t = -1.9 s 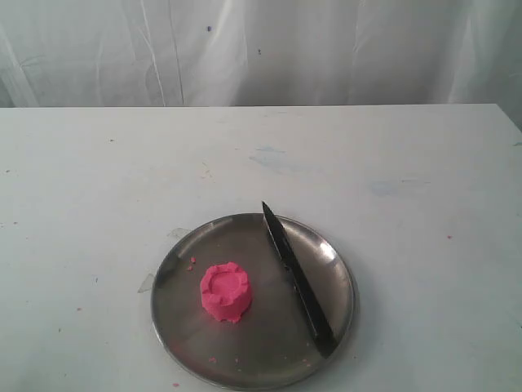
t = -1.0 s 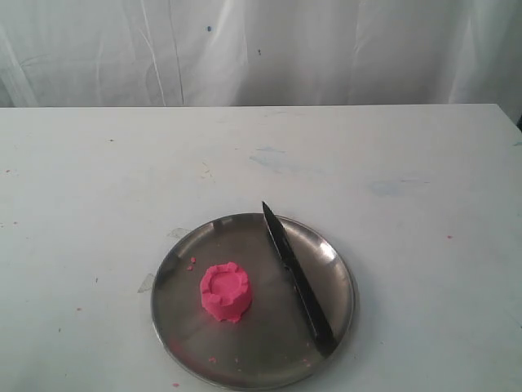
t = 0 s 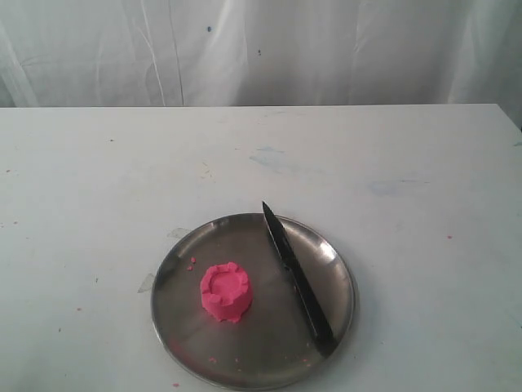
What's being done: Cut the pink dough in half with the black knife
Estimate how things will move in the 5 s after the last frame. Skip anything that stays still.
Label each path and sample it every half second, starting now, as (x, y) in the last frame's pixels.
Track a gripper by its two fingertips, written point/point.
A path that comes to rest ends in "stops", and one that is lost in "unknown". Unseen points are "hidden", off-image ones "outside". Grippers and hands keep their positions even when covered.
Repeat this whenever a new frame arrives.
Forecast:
black knife: (298, 279) (298, 279) (298, 279) (295, 276) (292, 272) (289, 269) (325, 301) (329, 295) stops
robot's right gripper: outside (455, 165)/(455, 165) (304, 256)/(326, 246) (289, 294)/(313, 278) (293, 299)/(311, 287) (299, 296)/(311, 287) (339, 328)/(352, 316) (344, 326)/(358, 314) (329, 324)/(360, 299) (413, 146)/(454, 135) (356, 232)/(372, 241)

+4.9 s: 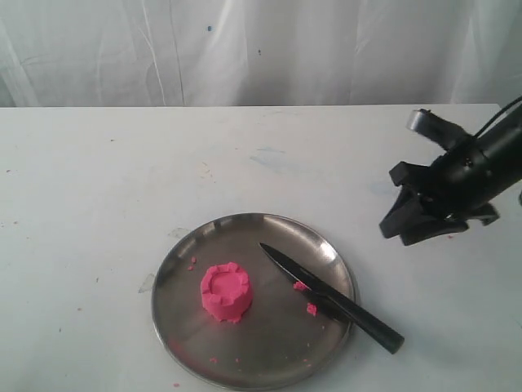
black knife: (329, 295) (329, 295) (329, 295) (329, 295) (328, 295) (327, 296) (327, 296) (326, 297) (322, 303) (328, 291) (323, 246)
robot's right gripper: (377, 231)/(397, 239) (300, 253)/(314, 256) (330, 266)/(350, 263) (357, 300)/(380, 304) (351, 317)/(381, 319) (342, 321)/(368, 321) (339, 320)/(365, 321) (328, 327)/(354, 333) (335, 359)/(343, 360) (346, 359)/(354, 358) (342, 304)/(352, 303)

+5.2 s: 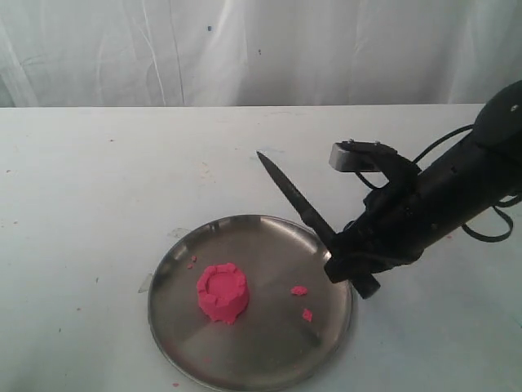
black knife: (316, 222) (309, 196) (322, 195) (286, 169) (327, 161) (320, 180) (300, 215) (294, 216) (314, 198) (283, 252) (274, 273)
robot's left gripper: outside outside outside outside (149, 213)/(152, 215) (209, 272)/(211, 275) (181, 187)/(184, 188) (104, 239)/(106, 240) (214, 278)/(216, 279) (175, 226)/(177, 228) (188, 217)/(190, 218)
robot's right gripper: (327, 279)/(338, 276) (300, 256)/(311, 250) (329, 251)/(341, 247) (301, 234)/(313, 228) (350, 220)/(361, 212) (339, 234)/(351, 227) (325, 268)/(335, 260) (318, 271)/(328, 264) (338, 250)/(348, 242) (302, 326)/(308, 313) (315, 331)/(321, 317)

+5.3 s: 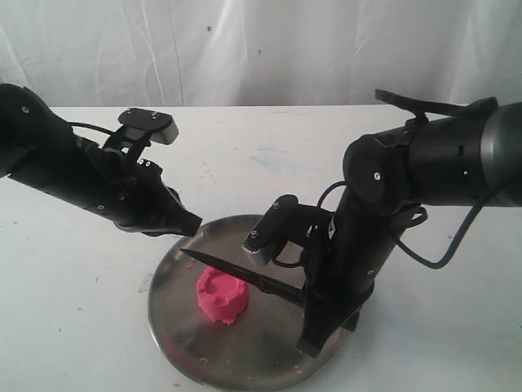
black knife: (268, 285) (266, 280) (263, 275) (261, 273) (260, 280) (260, 290) (261, 296) (261, 296) (260, 297) stops
robot's left gripper: (191, 226)/(194, 227) (203, 219)/(206, 219) (204, 226)/(206, 226) (204, 228)/(206, 228) (210, 232)/(212, 233) (202, 242)/(205, 242) (199, 241)/(201, 242) (198, 261)/(200, 262) (198, 262)/(200, 263) (198, 271)/(201, 271) (197, 272)/(199, 273)
robot's right gripper: (312, 327)/(318, 314) (306, 317)/(312, 304) (302, 314)/(308, 301) (298, 307)/(304, 294) (298, 320)/(305, 307) (297, 330)/(305, 318) (299, 340)/(307, 328) (299, 339)/(306, 328) (298, 340)/(306, 328) (296, 338)/(304, 326) (295, 343)/(303, 331)

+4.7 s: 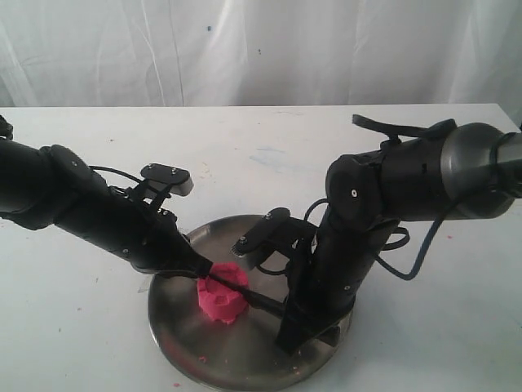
robot's left gripper: (198, 272)/(200, 273) (201, 266)/(203, 267) (203, 243)/(205, 244) (200, 258)/(202, 258) (200, 258)/(202, 258) (200, 264)/(202, 265) (200, 265)/(202, 265) (199, 265)/(202, 265) (206, 262)/(209, 263) stops

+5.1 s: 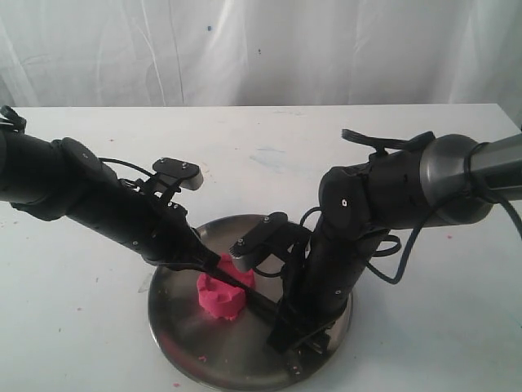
black knife: (254, 297) (253, 297) (254, 297) (254, 299) (270, 288) (261, 292) (252, 295) (260, 277) (280, 244) (298, 228) (308, 234)
robot's left gripper: (207, 264)/(210, 265) (207, 264)/(210, 265) (207, 264)/(209, 265) (206, 249)/(208, 249) (205, 248)/(208, 249) (205, 248)/(207, 249) (205, 248)/(207, 249) (205, 248)/(207, 249) (206, 241)/(208, 241) (210, 232)/(212, 233) (210, 232)/(212, 233)
robot's right gripper: (288, 344)/(300, 328) (289, 342)/(298, 329) (289, 338)/(298, 326) (292, 342)/(301, 330) (306, 330)/(315, 318) (286, 339)/(296, 327) (284, 344)/(293, 332) (293, 331)/(304, 320) (285, 299)/(295, 287) (339, 271)/(350, 261) (329, 289)/(340, 280)

